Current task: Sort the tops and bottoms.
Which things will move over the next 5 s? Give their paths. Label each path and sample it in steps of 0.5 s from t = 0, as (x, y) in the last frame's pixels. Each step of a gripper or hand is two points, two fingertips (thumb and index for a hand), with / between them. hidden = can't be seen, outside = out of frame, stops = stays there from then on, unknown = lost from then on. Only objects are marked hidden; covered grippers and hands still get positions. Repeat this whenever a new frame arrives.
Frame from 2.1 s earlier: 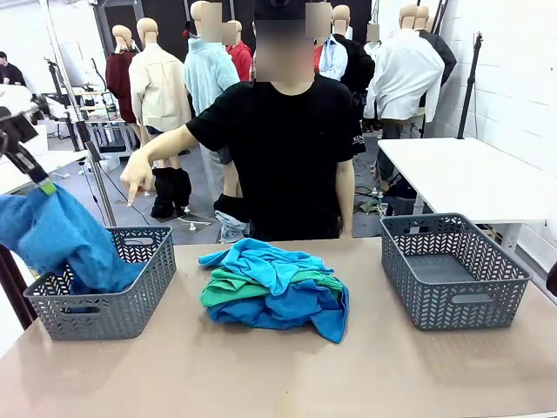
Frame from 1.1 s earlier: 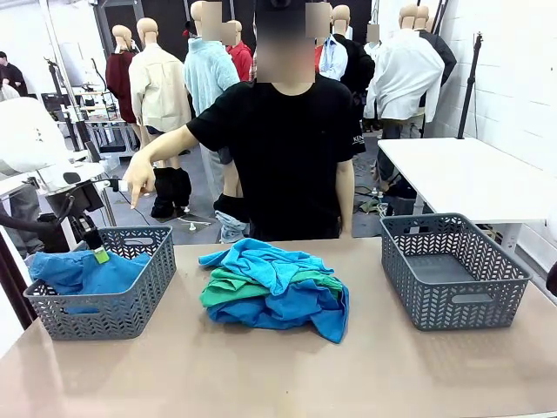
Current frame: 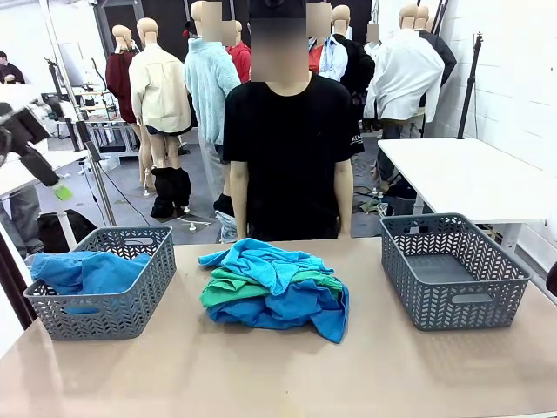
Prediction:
robot's left gripper: (70, 202)/(63, 191) (56, 189)/(47, 177) (49, 185)/(38, 172) outside outside outside stops
robot's right gripper: outside/(554, 234) outside/(554, 234) outside/(554, 234) outside/(511, 188) (460, 132)/(417, 138) (372, 146)/(336, 161) (376, 142)/(339, 157) (343, 166)/(311, 185) (277, 203)/(255, 217) (264, 228)/(249, 244) (267, 239)/(254, 257)

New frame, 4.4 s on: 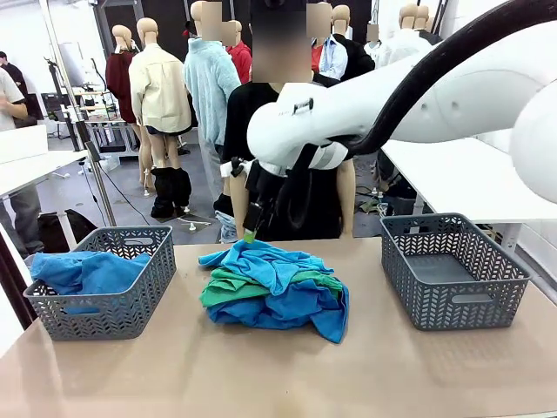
turquoise shirt: (265, 263) (265, 263) (265, 262) (265, 262) (263, 258) (272, 219) (269, 162) (276, 122) (279, 115) stops
robot's right gripper: (263, 226)/(247, 240) (267, 237)/(254, 255) (270, 246)/(259, 262) (262, 250)/(257, 256) (259, 246)/(259, 247) (263, 167)/(263, 168) (263, 55)/(262, 56) outside outside stops

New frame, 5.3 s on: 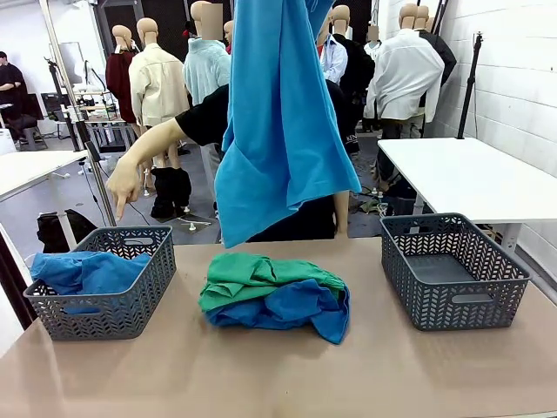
turquoise shirt: (279, 114) (279, 114) (279, 114) (266, 116) (232, 120) (138, 126) (143, 133) (146, 132) (146, 133) (124, 155) (91, 194)
hand on the left: (130, 199)/(118, 219) (127, 201)/(116, 222) (124, 203)/(113, 225) (126, 202)/(115, 223) (137, 194)/(124, 215) (144, 192)/(132, 210) (147, 192)/(135, 210) stops
robot's right gripper: outside outside outside outside outside outside outside outside outside (110, 14)/(108, 16) (78, 73)/(76, 74)

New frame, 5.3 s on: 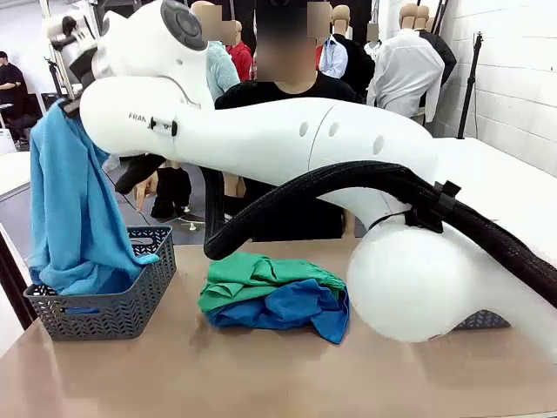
turquoise shirt: (76, 216) (80, 228) (85, 240) (91, 267) stops
hand on the left: (151, 192)/(138, 211) (149, 192)/(136, 211) (146, 192)/(134, 211) (190, 207)/(181, 221) (240, 249)/(237, 261) (244, 251)/(240, 263) (247, 253)/(243, 265) stops
robot's left gripper: outside outside outside outside outside outside outside outside outside (55, 156)/(47, 133) (59, 163)/(52, 139)
robot's right gripper: (81, 117)/(79, 118) (80, 113)/(78, 114) (86, 153)/(84, 154) (126, 235)/(125, 235) (132, 234)/(121, 239) (142, 193)/(115, 205) (145, 195)/(114, 209) (144, 193)/(113, 208) (176, 159)/(148, 176) (264, 147)/(228, 163) (263, 151)/(227, 167)

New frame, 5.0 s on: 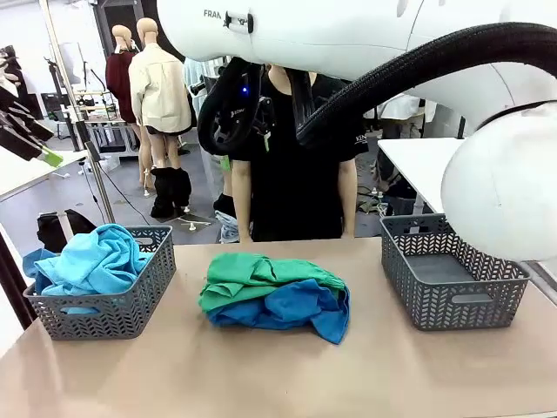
green shorts: (264, 281) (264, 281) (264, 281) (264, 281) (264, 281) (264, 281) (264, 282) (264, 283) (263, 281) (263, 276) (250, 228)
robot's left gripper: (59, 163)/(52, 139) (94, 179)/(90, 154) (187, 240)/(192, 216) (217, 253)/(222, 230) (227, 251)/(231, 230) (252, 265)/(258, 247) (251, 281)/(259, 265) (254, 287)/(261, 273) (258, 283)/(262, 276) (259, 259)/(259, 259) (244, 180)/(244, 179)
robot's right gripper: (263, 151)/(227, 167) (319, 127)/(281, 139) (447, 147)/(399, 143) (495, 189)/(442, 177) (484, 176)/(432, 166) stops

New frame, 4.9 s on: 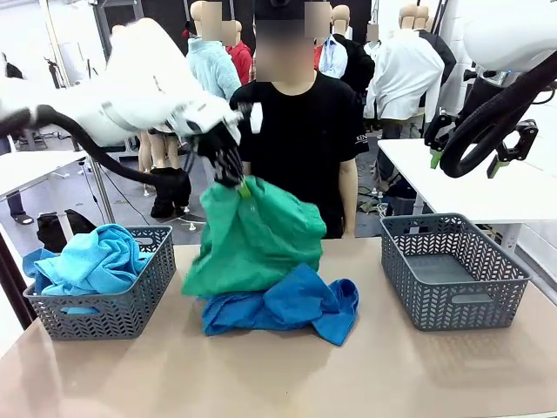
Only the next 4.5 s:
green shorts: (254, 240) (232, 177) (233, 148) (233, 155) (232, 156) (231, 156) (231, 156) (246, 156) (285, 156) (324, 157)
hand on the left: outside outside (251, 253)/(246, 265) (250, 253)/(246, 265) (247, 253)/(243, 265) (244, 255)/(239, 267) (236, 256)/(232, 268) (231, 255)/(226, 267) (237, 254)/(233, 266) (244, 253)/(239, 266)
hand on the right: (344, 249)/(348, 261) (344, 249)/(348, 261) (344, 249)/(348, 261) (329, 229)/(334, 237) (384, 174)/(400, 179) (419, 171)/(437, 183) (423, 191)/(437, 211) (420, 189)/(435, 209) (422, 188)/(436, 208) (425, 187)/(438, 208)
robot's left gripper: (248, 197)/(248, 197) (232, 104)/(232, 103) (221, 68)/(221, 67) (227, 73)/(227, 72) (227, 71)/(226, 70) (227, 71)/(226, 70) (227, 71)/(226, 70) (227, 71)/(226, 70) (229, 72)/(229, 70) (335, 76)/(335, 75)
robot's right gripper: (485, 176)/(434, 166) (486, 176)/(434, 166) (486, 176)/(434, 166) (486, 176)/(434, 166) (486, 176)/(434, 166) (486, 176)/(434, 166) (486, 176)/(434, 166) (486, 176)/(434, 166) (487, 176)/(436, 166) outside/(522, 168)

